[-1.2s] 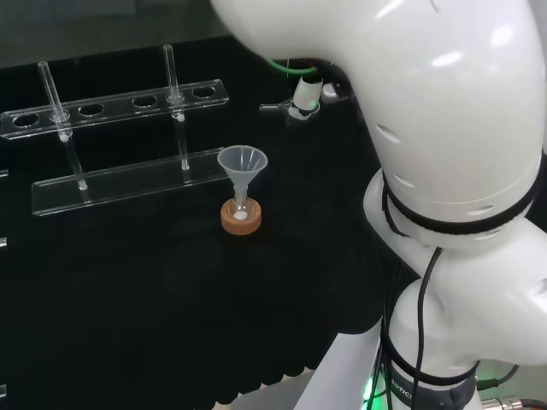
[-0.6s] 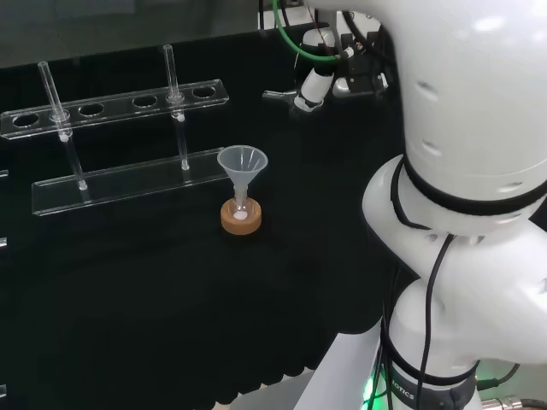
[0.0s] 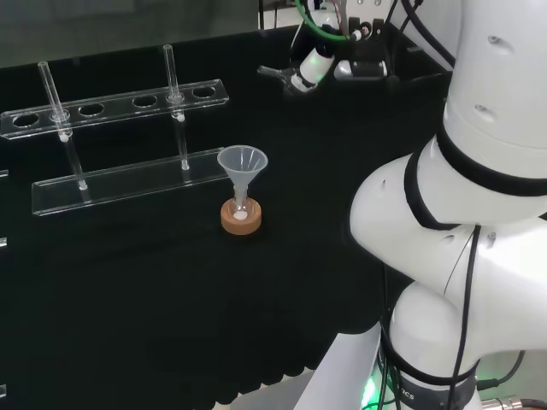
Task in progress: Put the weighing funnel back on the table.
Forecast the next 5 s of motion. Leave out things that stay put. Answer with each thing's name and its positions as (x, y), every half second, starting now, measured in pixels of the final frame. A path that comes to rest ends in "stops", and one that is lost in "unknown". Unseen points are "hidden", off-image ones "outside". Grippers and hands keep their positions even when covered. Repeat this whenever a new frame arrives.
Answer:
clear glass weighing funnel: (284, 76) (282, 78) (283, 95) (285, 114) (280, 123) (277, 134) (275, 143) (275, 147) stops
robot's hand: (300, 86) (299, 82) (295, 107) (297, 121) (293, 127) (288, 141) (286, 148) (285, 151) (286, 152) (280, 145) (278, 139)

